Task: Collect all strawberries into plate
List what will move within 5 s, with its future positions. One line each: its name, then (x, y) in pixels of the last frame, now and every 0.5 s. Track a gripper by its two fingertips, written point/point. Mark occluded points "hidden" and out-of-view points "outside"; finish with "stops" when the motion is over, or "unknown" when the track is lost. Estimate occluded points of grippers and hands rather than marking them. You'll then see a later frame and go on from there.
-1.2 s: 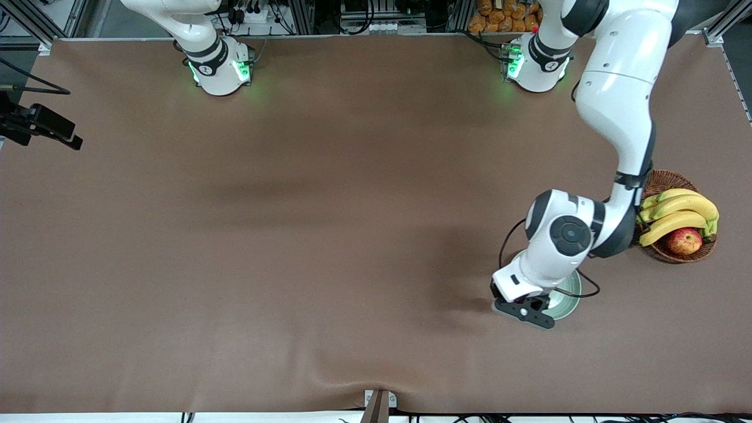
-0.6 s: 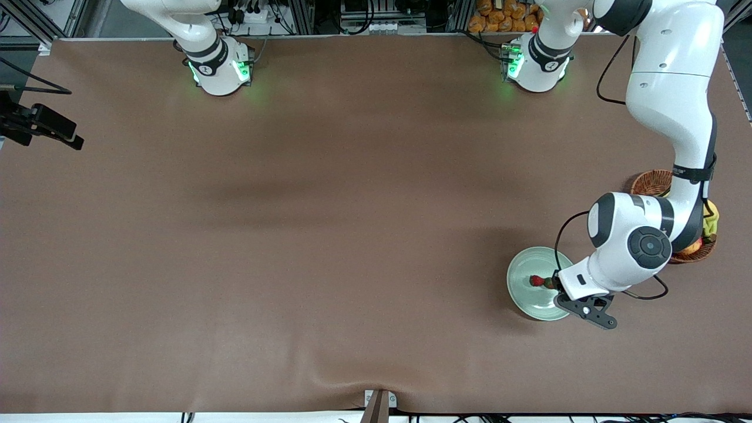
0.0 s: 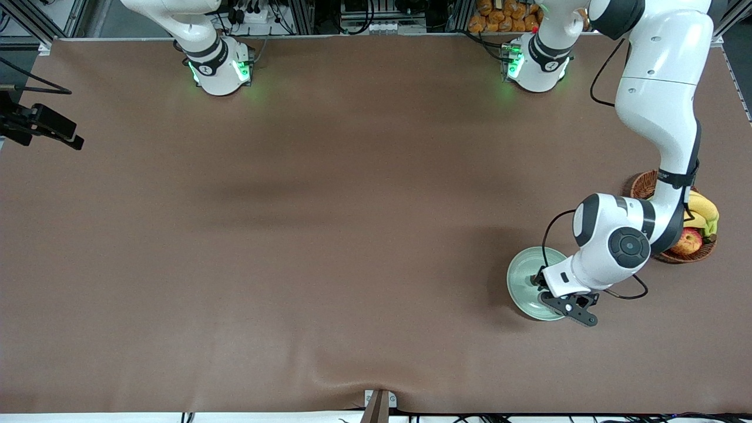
robot's left gripper: (542, 288)/(566, 300) (538, 289)/(571, 306) (543, 294)/(578, 308) (561, 296)/(598, 308) (583, 302)/(622, 311) (589, 282)/(633, 289) (597, 237)/(646, 237) (612, 177)/(665, 175) (613, 156)/(666, 154) (665, 159)/(719, 155) (666, 147)/(721, 146)

